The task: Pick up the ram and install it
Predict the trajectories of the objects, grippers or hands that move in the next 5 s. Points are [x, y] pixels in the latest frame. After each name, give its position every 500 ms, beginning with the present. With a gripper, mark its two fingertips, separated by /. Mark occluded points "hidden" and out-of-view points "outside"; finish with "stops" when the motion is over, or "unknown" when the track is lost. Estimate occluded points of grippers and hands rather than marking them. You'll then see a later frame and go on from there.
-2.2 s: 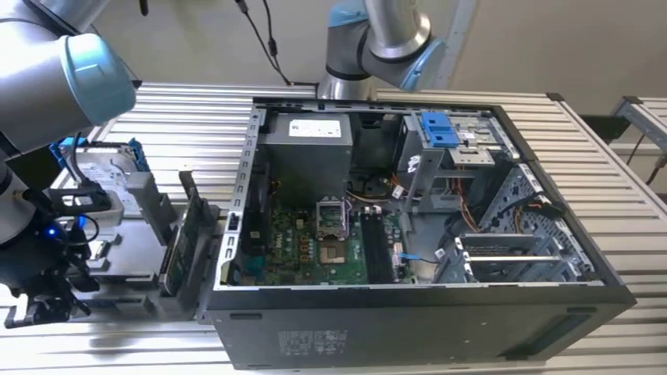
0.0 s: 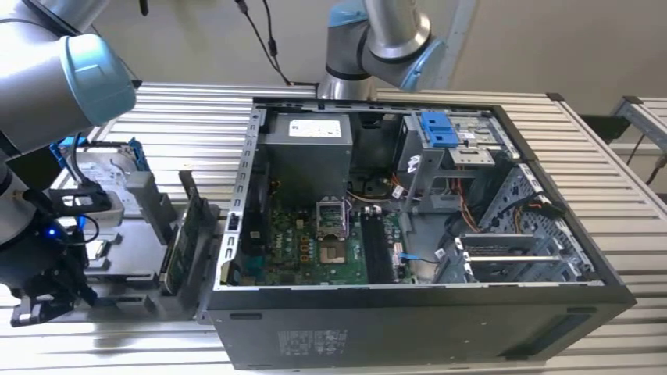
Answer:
RAM stick: [90, 302] [90, 302] [90, 302] [90, 302] [88, 301] [86, 300] [84, 299] [83, 297] [81, 296] stops

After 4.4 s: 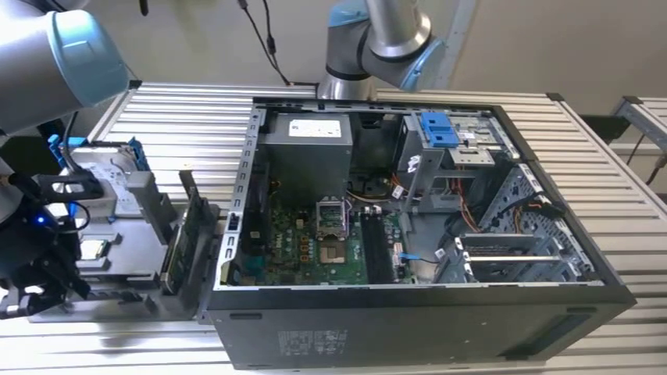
RAM stick: [80, 295] [78, 292] [76, 290] [75, 288] [74, 286] [72, 284] [71, 282] [69, 281] [68, 279] stops
gripper: [82, 299]/[81, 302] [81, 297]/[80, 301] [79, 296]/[78, 299] [77, 294]/[76, 298] [76, 293]/[75, 296] [75, 291]/[74, 294] [75, 289]/[74, 292] [75, 287]/[74, 291] [71, 284]/[70, 287] stops

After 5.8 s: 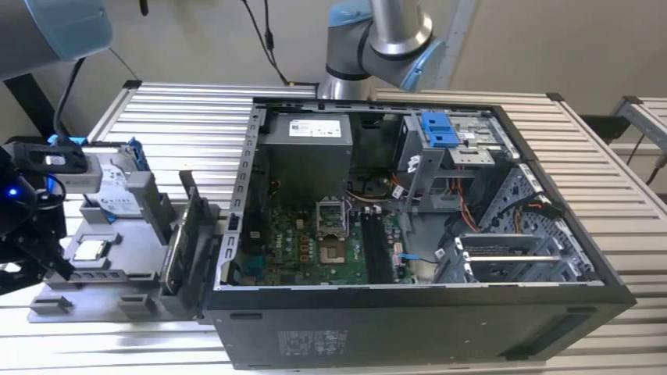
RAM stick: [64, 274] [62, 272] [60, 270] [59, 268] [57, 267] [55, 264] [53, 262] [50, 259] [48, 256] [46, 253] [45, 249]
gripper: [65, 279]/[64, 283] [63, 278]/[62, 281] [61, 275]/[59, 278] [58, 272]/[56, 275] [55, 270]/[54, 273] [53, 268]/[52, 271] [51, 266]/[49, 269] [48, 263]/[46, 267] [45, 260]/[43, 264] [42, 258]/[40, 261] [41, 254]/[39, 258]

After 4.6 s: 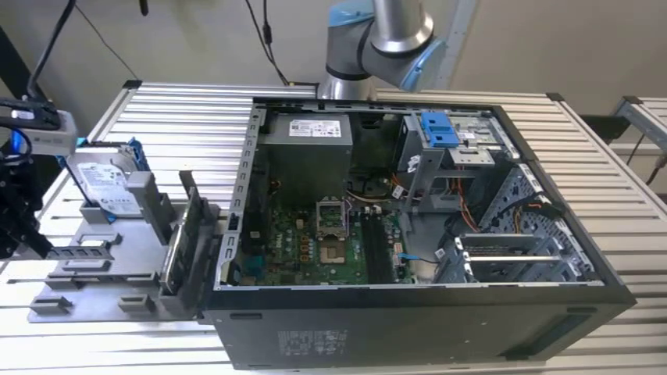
RAM stick: [46, 252] [45, 248] [45, 242] [45, 236] [43, 232] [41, 227] [38, 223] [34, 217] [31, 212] [28, 206] [24, 200]
gripper: [42, 257]/[40, 260] [41, 253]/[39, 257] [43, 246]/[41, 250] [44, 240]/[42, 243] [42, 236]/[40, 239] [39, 231]/[37, 235] [35, 227]/[33, 230] [30, 222]/[29, 225] [25, 216]/[23, 219] [23, 210]/[21, 214] [20, 206]/[18, 210]

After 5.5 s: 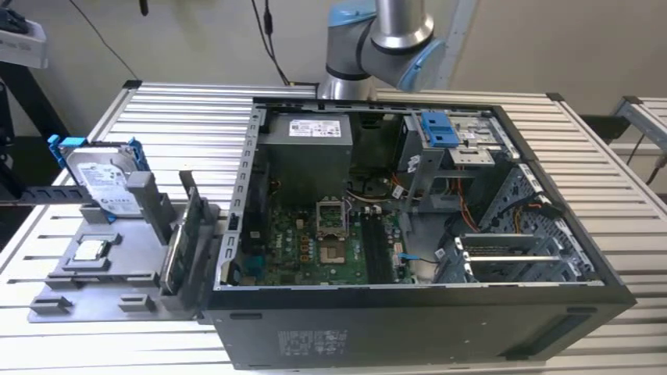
RAM stick: [21, 195] [18, 190] [16, 186] [15, 184] [15, 184] [20, 184] [27, 184] [37, 184] [47, 184] [55, 184] [62, 184]
gripper: [15, 200]/[13, 203] [9, 193]/[7, 196] [6, 189]/[4, 193] [6, 189]/[3, 192] [5, 188]/[3, 192] [8, 188]/[6, 192] [17, 188]/[15, 191] [28, 188]/[26, 191] [38, 188]/[36, 191] [47, 188]/[46, 191] [56, 188]/[54, 191]

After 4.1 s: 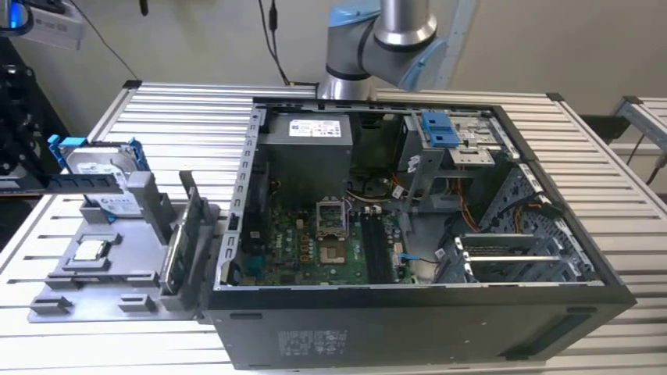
RAM stick: [49, 184] [56, 184] [64, 184] [71, 184] [78, 184] [85, 184] [92, 184] [100, 184] [107, 184] [114, 184] [122, 183]
gripper: [40, 188]/[38, 191] [49, 188]/[47, 191] [57, 188]/[55, 191] [64, 188]/[62, 191] [72, 187]/[70, 191] [80, 187]/[78, 191] [87, 187]/[86, 190] [95, 187]/[93, 190] [102, 187]/[101, 190] [110, 187]/[109, 190] [117, 187]/[116, 190]

